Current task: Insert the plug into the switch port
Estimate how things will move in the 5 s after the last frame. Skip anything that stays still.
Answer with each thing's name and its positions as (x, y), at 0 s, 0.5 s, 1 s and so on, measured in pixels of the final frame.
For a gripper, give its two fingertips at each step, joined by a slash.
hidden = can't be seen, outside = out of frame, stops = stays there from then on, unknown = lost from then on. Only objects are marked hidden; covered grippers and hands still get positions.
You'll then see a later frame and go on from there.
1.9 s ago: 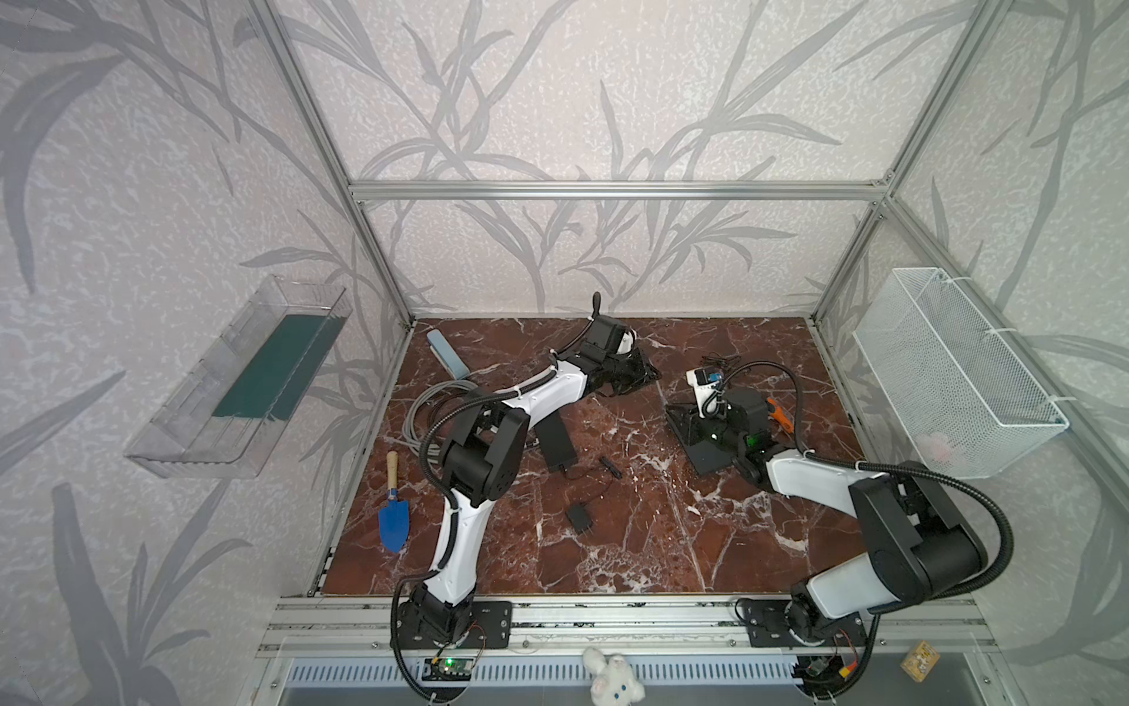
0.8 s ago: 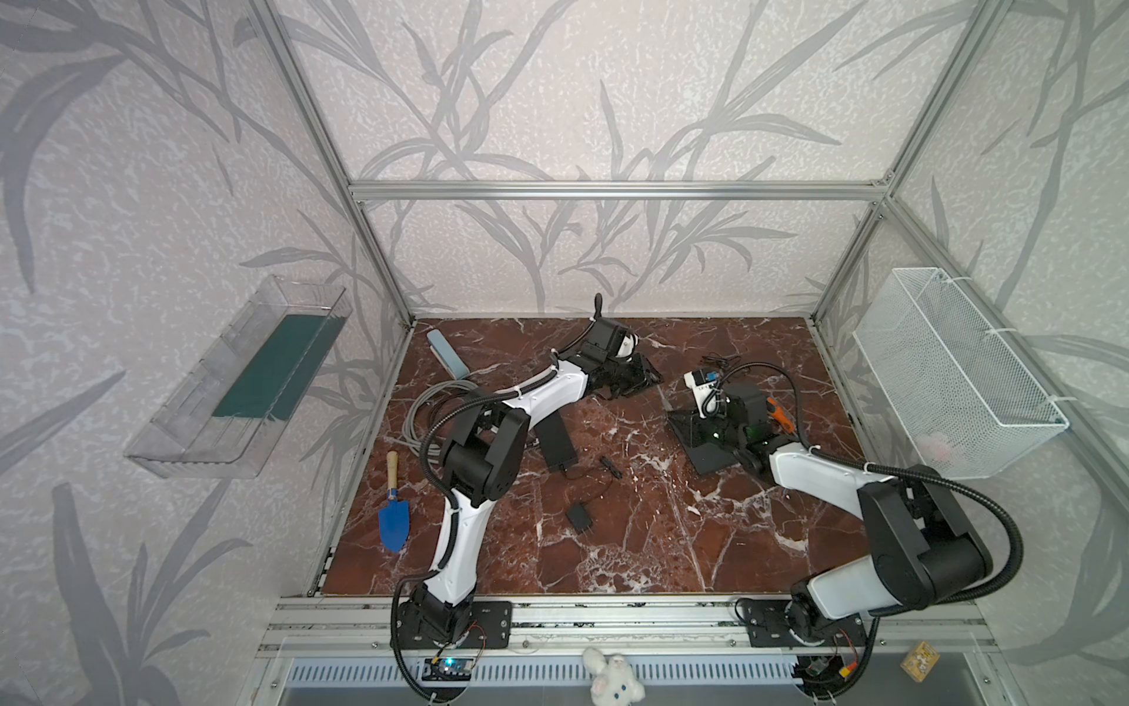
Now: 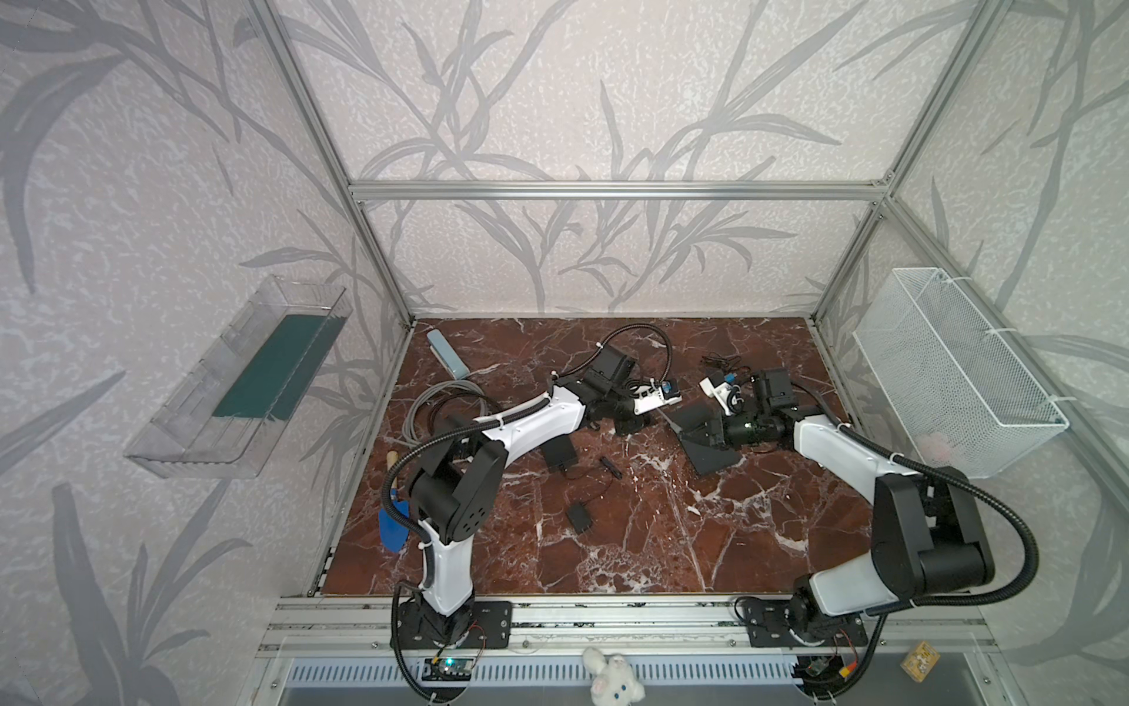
left gripper: (637, 431)/(644, 424) (649, 445)/(654, 438) (653, 448)/(658, 441) (656, 452)/(661, 445) (656, 455)/(663, 448) (664, 450)/(671, 442) (668, 444)/(675, 437) (671, 440)/(679, 433) stops
right gripper: (686, 434)/(695, 422) (679, 439)/(688, 425) (690, 434)/(698, 422) (701, 429)/(708, 419) (702, 439)/(709, 427) (708, 432)/(712, 418) (705, 426)/(711, 413) (702, 422)/(709, 409) (706, 422)/(711, 408) (706, 417)/(711, 402) (706, 413)/(709, 399)

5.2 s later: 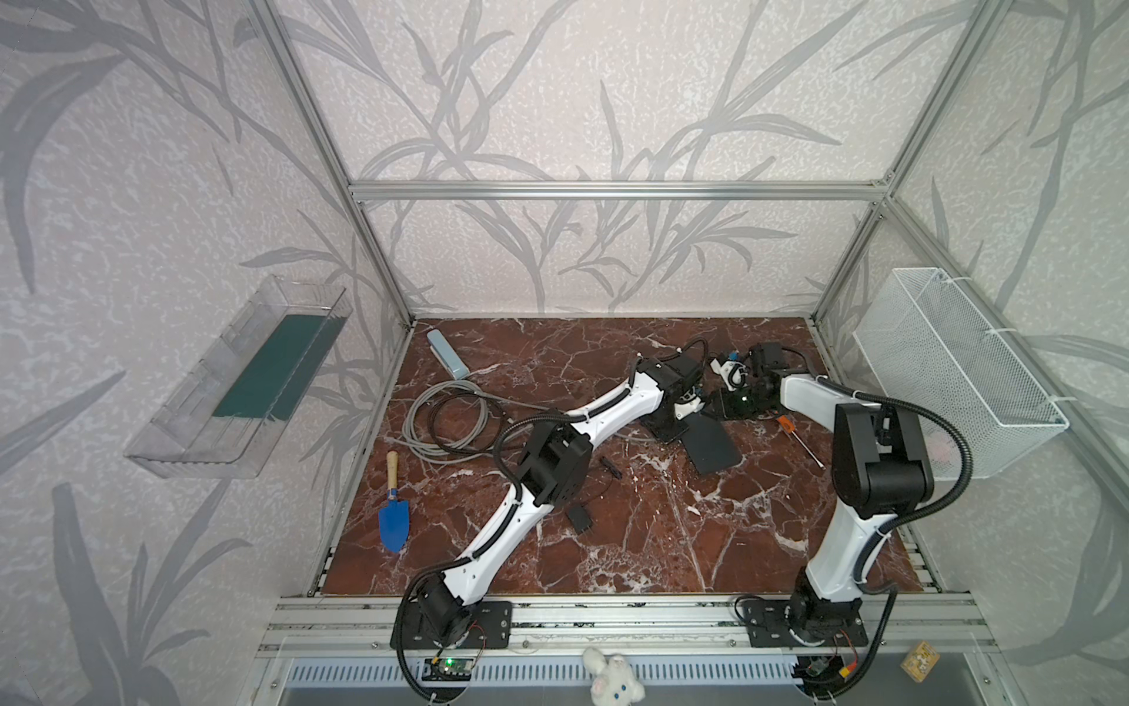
grey ethernet cable plug: (693, 417) (692, 418) (686, 421) (674, 432) (674, 432) (674, 432) (674, 432) (673, 432) (668, 432) stops
right gripper: (706, 413)/(709, 399) (704, 413)/(709, 399) (700, 413)/(707, 399) (702, 420)/(704, 404) (707, 438)/(713, 422) (702, 418)/(704, 404) (703, 423)/(705, 407) (704, 434)/(709, 418) (697, 436)/(700, 418) stops

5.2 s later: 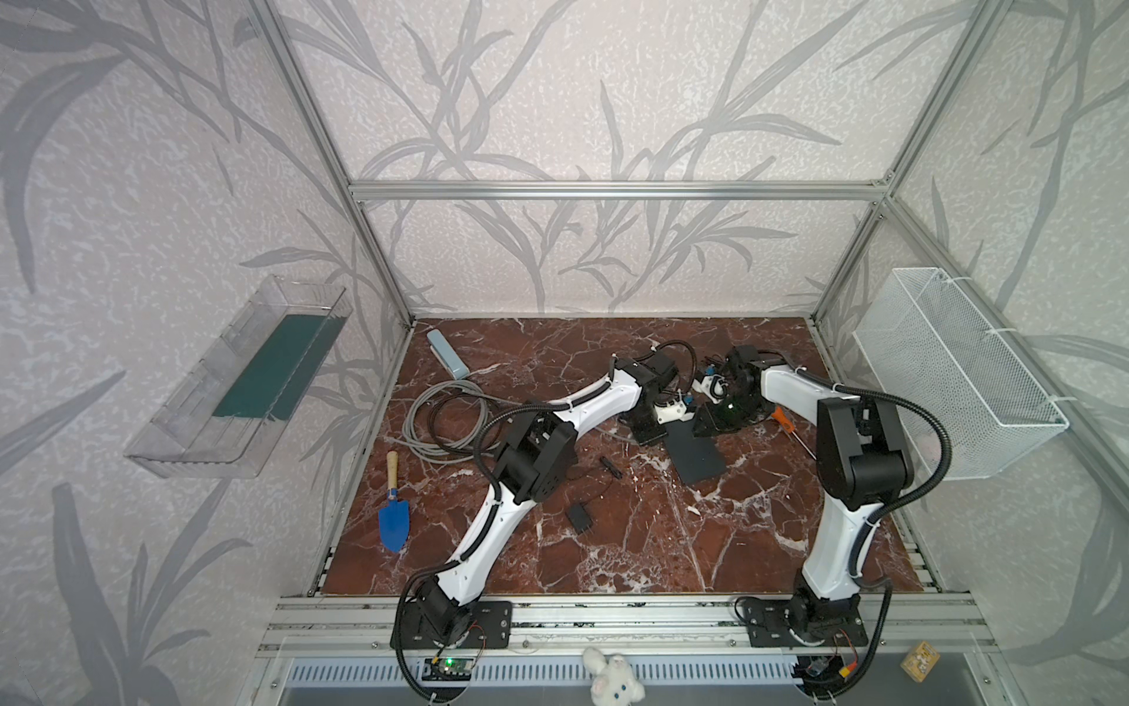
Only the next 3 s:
left gripper: (651, 439)/(658, 432) (647, 442)/(658, 432) (633, 425)/(648, 415) (556, 424)/(574, 406) (526, 429)/(539, 408) (511, 433)/(519, 413) (499, 436)/(503, 417)
right gripper: (692, 432)/(695, 417) (693, 434)/(698, 417) (712, 429)/(710, 418) (736, 445)/(731, 424) (736, 448)/(731, 424) (730, 446)/(725, 422) (725, 445)/(720, 420)

